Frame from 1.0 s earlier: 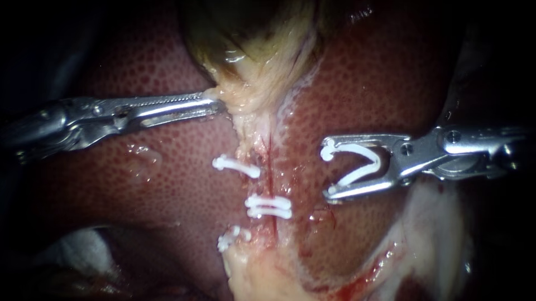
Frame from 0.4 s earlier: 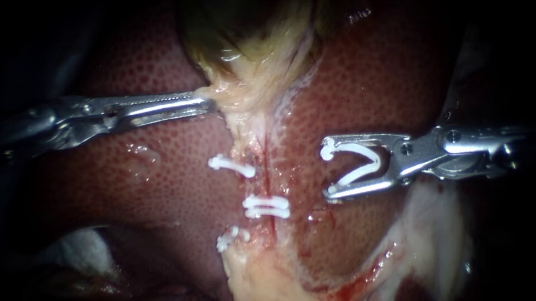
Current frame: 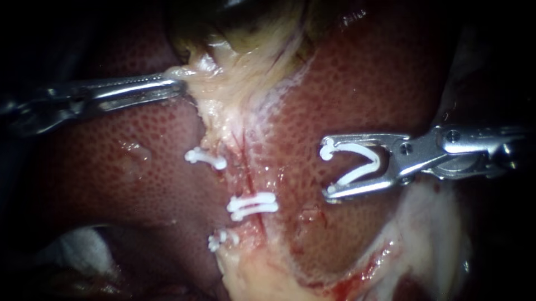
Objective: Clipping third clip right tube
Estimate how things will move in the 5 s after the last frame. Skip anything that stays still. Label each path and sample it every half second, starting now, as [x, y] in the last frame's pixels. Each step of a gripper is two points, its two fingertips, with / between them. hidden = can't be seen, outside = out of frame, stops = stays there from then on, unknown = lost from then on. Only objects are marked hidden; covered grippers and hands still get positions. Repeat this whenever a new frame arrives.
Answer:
white surgical clip: [350, 165] [343, 166] [292, 170] [258, 179] [245, 178] [238, 184] [233, 186] [228, 182] [226, 177] [222, 174] [222, 167]
closed white clip: [205, 158] [195, 154] [195, 156] [193, 156] [192, 156] [191, 156] [189, 154] [188, 153] stops
closed white clip: [252, 200] [244, 199] [244, 200] [241, 201] [241, 201] stops
closed white clip: [255, 211] [246, 209] [246, 210] [244, 212] [244, 209] [244, 211] stops
left gripper: [183, 76]/[186, 88] [169, 70]/[173, 83] [170, 72]/[173, 84] [171, 75]/[174, 88] [170, 77]/[174, 89] [168, 74]/[172, 87] stops
right gripper: [322, 141]/[326, 198] [317, 141]/[320, 199] [270, 147]/[266, 197] [240, 158]/[235, 203] [226, 158]/[222, 201] [218, 165]/[215, 207] [212, 169]/[211, 210] [207, 167]/[207, 205] [203, 164]/[203, 197] [198, 169]/[197, 187] [197, 167]/[196, 175]

